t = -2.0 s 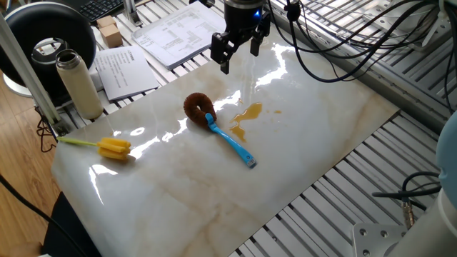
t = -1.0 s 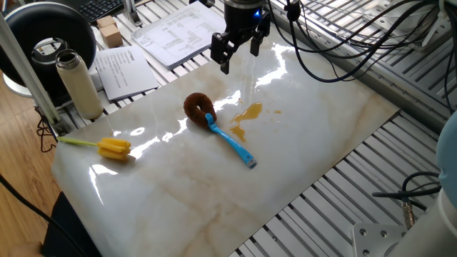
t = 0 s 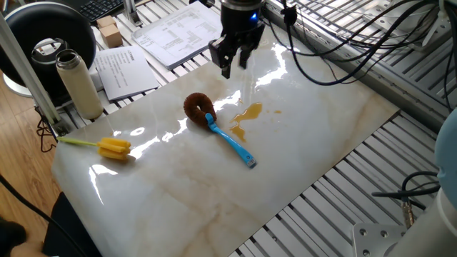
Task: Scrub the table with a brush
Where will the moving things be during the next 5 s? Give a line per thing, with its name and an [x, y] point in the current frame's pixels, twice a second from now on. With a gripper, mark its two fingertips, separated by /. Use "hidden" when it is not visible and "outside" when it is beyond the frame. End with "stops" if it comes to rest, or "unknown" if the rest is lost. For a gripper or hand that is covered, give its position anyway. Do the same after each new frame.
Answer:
gripper: [229, 75]/[238, 70] [214, 82]/[223, 78] [206, 90]/[221, 82] [205, 92]/[219, 85] [212, 96]/[226, 88] [210, 105]/[223, 98] [207, 107]/[220, 101] [200, 114]/[215, 106] [208, 124]/[225, 116] [216, 133]/[230, 125] [217, 139]/[231, 131]

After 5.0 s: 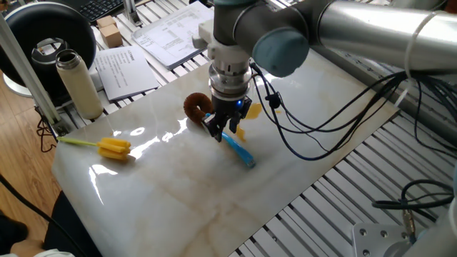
brown scrub brush with blue handle: [218, 128] [218, 128] [223, 119] [218, 114] [238, 113] [252, 110] [265, 108] [276, 110] [278, 108] [281, 105] [281, 109]
gripper: [217, 139]/[231, 131] [225, 140]/[229, 138] [231, 134]/[231, 134] [226, 127]/[227, 127] [245, 126]/[245, 125] [256, 123]/[257, 123] [283, 120]/[283, 119] [291, 120]/[291, 120] [302, 117]/[302, 117] [298, 113]/[298, 113] [296, 119]/[296, 118]

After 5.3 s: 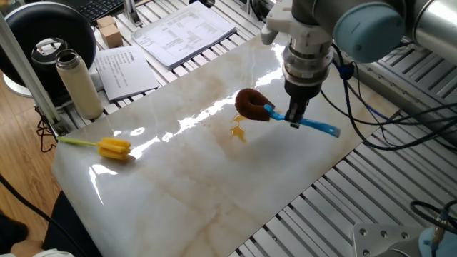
brown scrub brush with blue handle: [281, 113] [279, 117] [277, 123] [277, 124] [274, 119] [268, 130] [266, 129] [274, 114] [280, 113] [285, 118] [300, 115]
gripper: [296, 124]/[296, 123] [284, 132]/[284, 131] [292, 135]/[292, 135] [292, 131]/[292, 130] [289, 125]/[289, 125] [281, 143]/[281, 143] [280, 140]/[280, 140] [293, 114]/[293, 114] [297, 117]/[297, 116] [302, 124]/[302, 123] [323, 116]/[323, 115]

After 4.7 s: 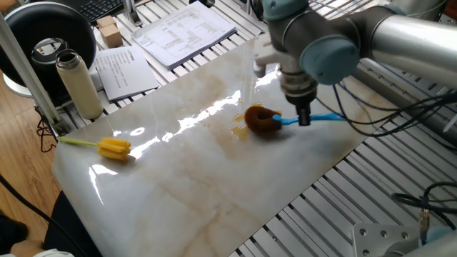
brown scrub brush with blue handle: [288, 119] [303, 114] [296, 112] [290, 110] [285, 111] [282, 118] [281, 116] [281, 104] [281, 93] [281, 94] [283, 109]
gripper: [306, 122]/[306, 121] [324, 113]/[324, 112] [318, 107]/[318, 106] [303, 118]/[303, 118] [303, 105]/[303, 104] [300, 116]/[300, 116] [300, 121]/[299, 121] [302, 96]/[302, 96] [298, 82]/[298, 82] [298, 89]/[298, 88] [301, 109]/[301, 108]

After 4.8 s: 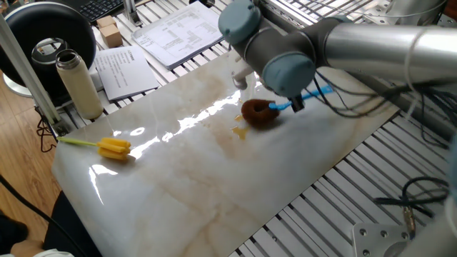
brown scrub brush with blue handle: [282, 104] [284, 117] [280, 117] [276, 118] [272, 118] [265, 121] [278, 110] [289, 98] [290, 94] [283, 105] [278, 105]
gripper: [299, 100]/[299, 99] [302, 115]/[302, 114] [299, 101]/[299, 101] [298, 97]/[298, 97] [289, 118]/[289, 118] [282, 123]/[282, 122] [294, 110]/[294, 110] [313, 92]/[313, 91] [305, 88]/[305, 88] [299, 103]/[299, 103] [297, 103]/[297, 103]

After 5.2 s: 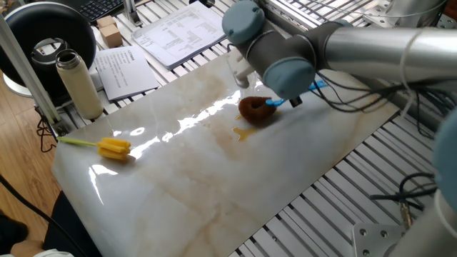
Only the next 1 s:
brown scrub brush with blue handle: [276, 102] [274, 90] [265, 103]
gripper: [295, 98]/[295, 97] [290, 81]/[290, 81] [284, 95]/[284, 95]

